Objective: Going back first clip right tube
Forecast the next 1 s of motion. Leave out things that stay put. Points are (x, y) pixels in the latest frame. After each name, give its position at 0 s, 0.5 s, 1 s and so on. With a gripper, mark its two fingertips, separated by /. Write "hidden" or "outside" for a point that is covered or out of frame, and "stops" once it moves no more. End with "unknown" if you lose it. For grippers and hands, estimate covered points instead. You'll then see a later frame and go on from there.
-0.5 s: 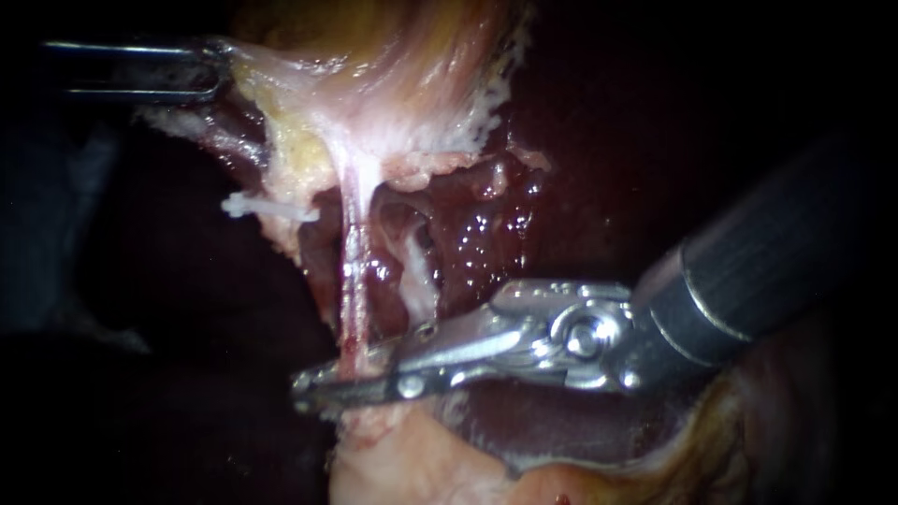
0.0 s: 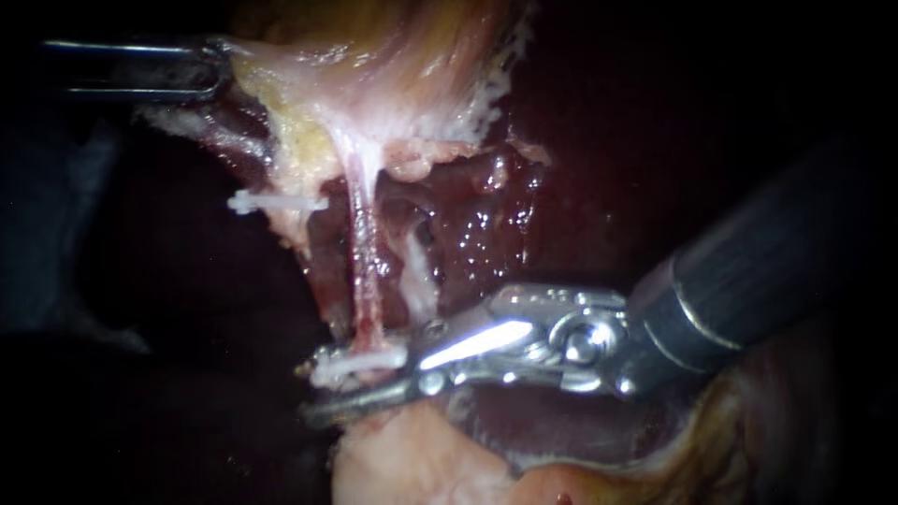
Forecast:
white surgical clip: (359, 366) (373, 335) (373, 335)
right gripper: (306, 368)/(306, 417) (387, 281)/(342, 359) (471, 262)/(467, 348)

